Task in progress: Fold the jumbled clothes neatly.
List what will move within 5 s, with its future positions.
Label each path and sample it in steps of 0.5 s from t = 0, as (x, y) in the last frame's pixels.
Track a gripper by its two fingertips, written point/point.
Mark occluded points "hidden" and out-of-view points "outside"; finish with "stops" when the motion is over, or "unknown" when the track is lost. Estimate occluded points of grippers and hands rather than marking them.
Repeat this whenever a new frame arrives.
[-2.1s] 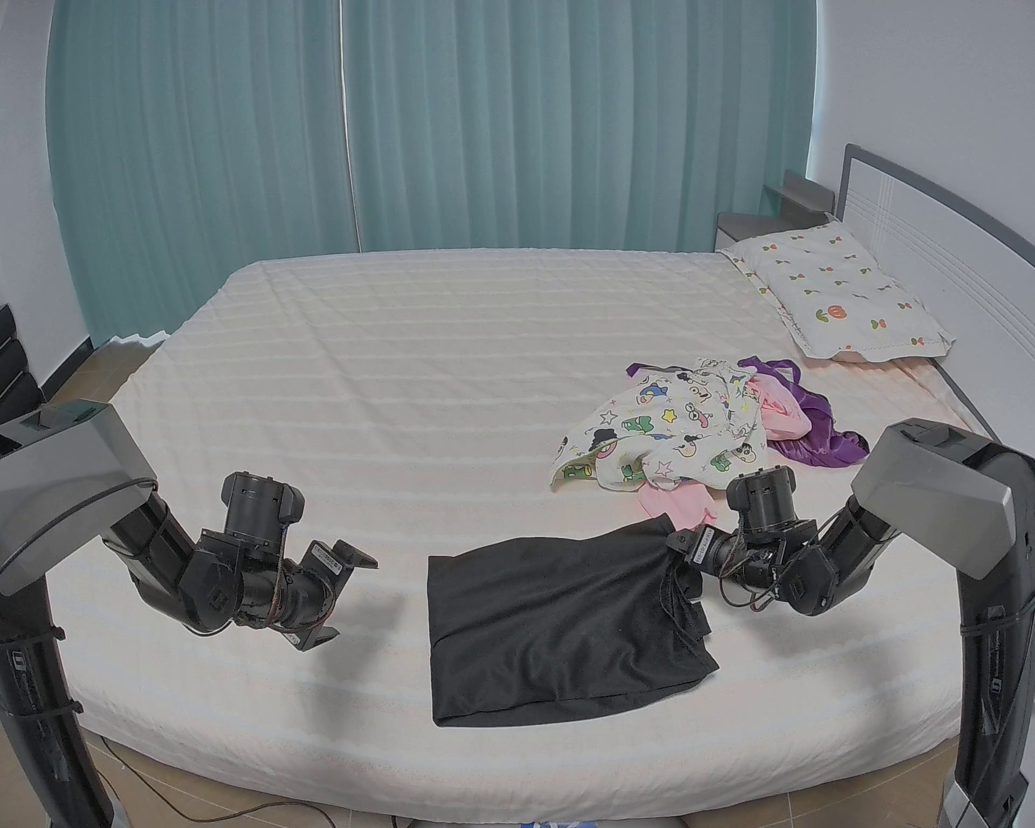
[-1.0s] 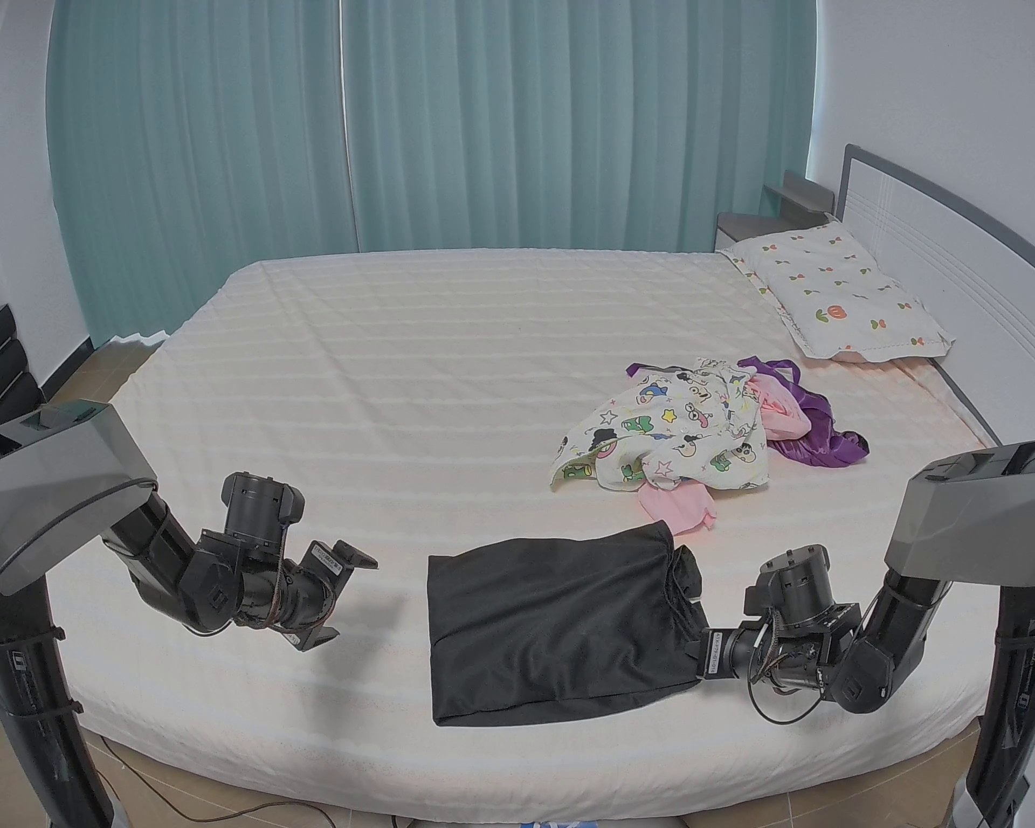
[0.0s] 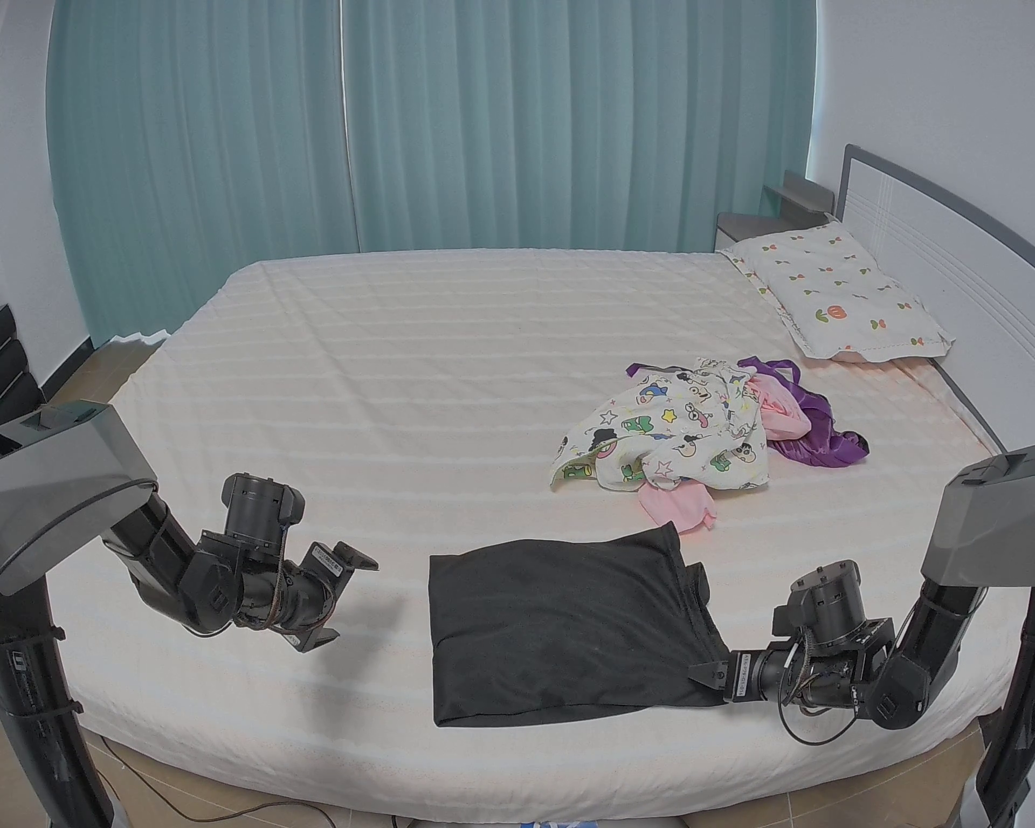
black folded garment: (572, 627) (572, 627) (573, 627) (576, 627) (577, 627) (577, 621) (575, 606) (574, 592) stops
robot's right gripper: (691, 661)/(751, 661) (651, 550)/(713, 566) (632, 529)/(679, 545) (666, 532)/(669, 533) (670, 530)/(683, 537) (671, 528)/(725, 557) (685, 562)/(742, 588) (681, 574)/(738, 598) (672, 577)/(728, 601) (644, 572)/(700, 593) (620, 567)/(677, 587)

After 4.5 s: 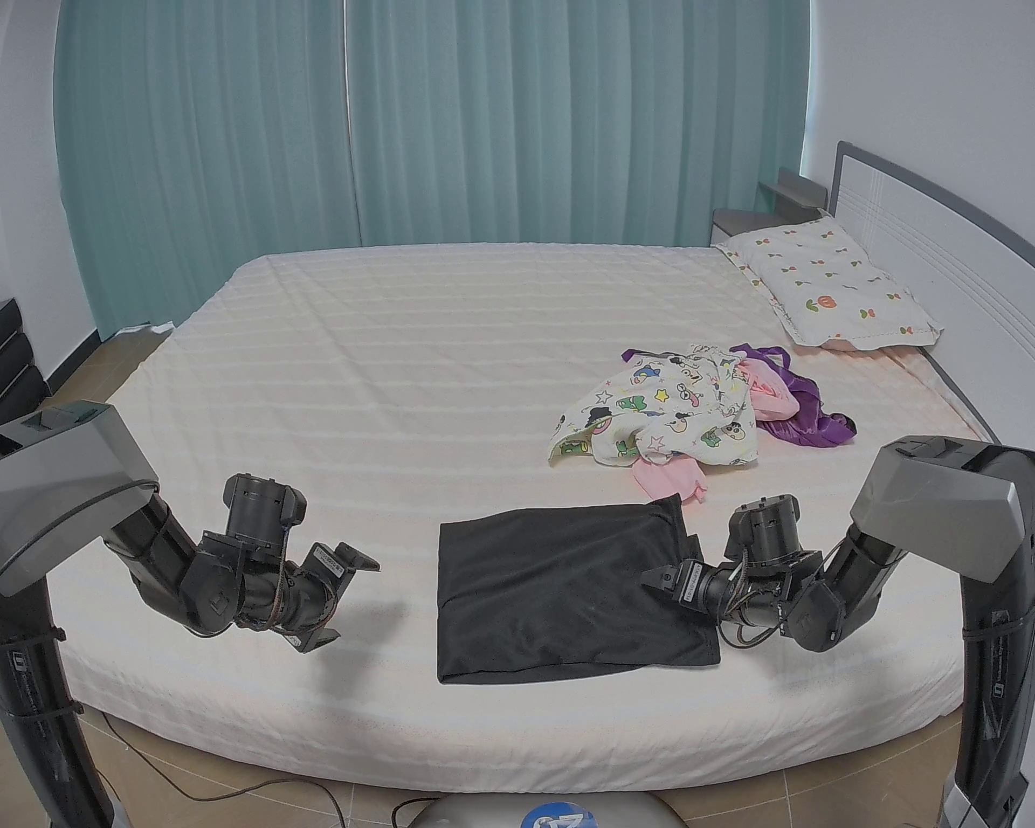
black folded garment: (574, 592) (574, 593) (574, 593) (584, 596) (601, 599) (619, 602) (629, 602) (627, 603) (626, 605) (623, 589) (616, 590)
robot's right gripper: (644, 572)/(700, 593) (620, 567)/(677, 587) (613, 578)/(639, 586) (638, 584)/(644, 586) (664, 582)/(670, 584) (686, 582)/(692, 585) (694, 581)/(699, 583) (692, 579)/(698, 582) (691, 579)/(696, 582) (691, 576)/(697, 579) (690, 571)/(696, 573)

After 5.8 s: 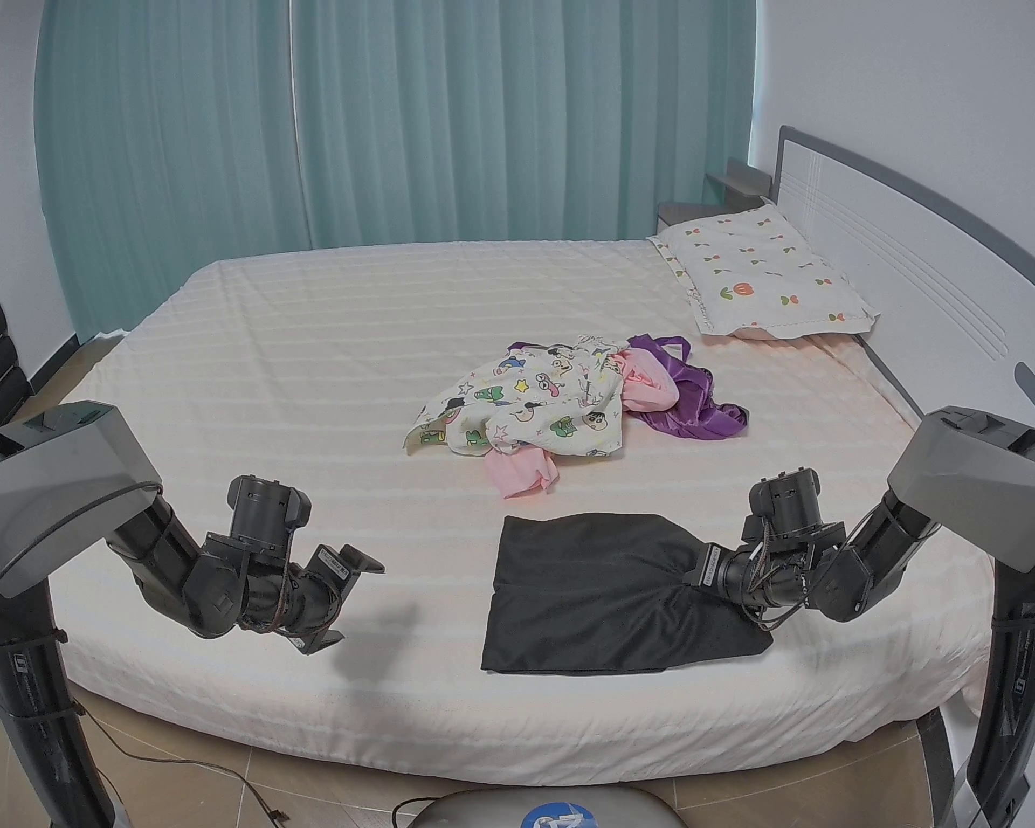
robot's right gripper: (688, 576)/(694, 578) (695, 548)/(749, 574) (702, 530)/(749, 570) (708, 548)/(710, 551) (713, 520)/(721, 526) (719, 547)/(772, 576) (729, 607)/(780, 627) (743, 646)/(750, 648) (753, 655)/(762, 658) (724, 572)/(774, 601) (651, 562)/(699, 602)

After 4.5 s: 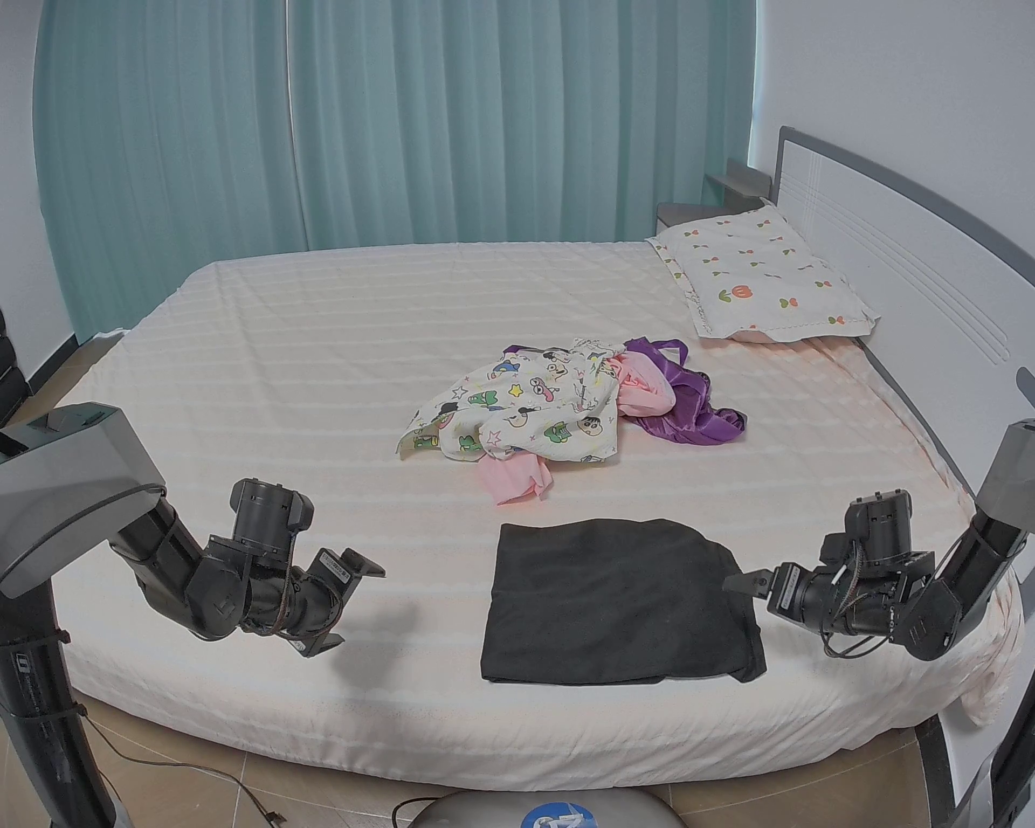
robot's left gripper: (344, 637)/(383, 573) (344, 637)/(384, 573) (344, 637)/(383, 573) (341, 632)/(380, 568) (272, 515)/(320, 446) (96, 445)/(155, 386) outside outside outside/(1, 615) (46, 675)/(114, 707) (80, 691)/(161, 753)
robot's right gripper: (724, 572)/(774, 601) (651, 562)/(699, 602) (658, 562)/(705, 602) (709, 505)/(754, 554) (822, 467)/(865, 504) (946, 540)/(970, 551) (995, 622)/(1031, 590) (982, 679)/(1031, 638) (967, 702)/(1025, 655) (966, 705)/(1025, 656) (960, 713)/(1019, 659)

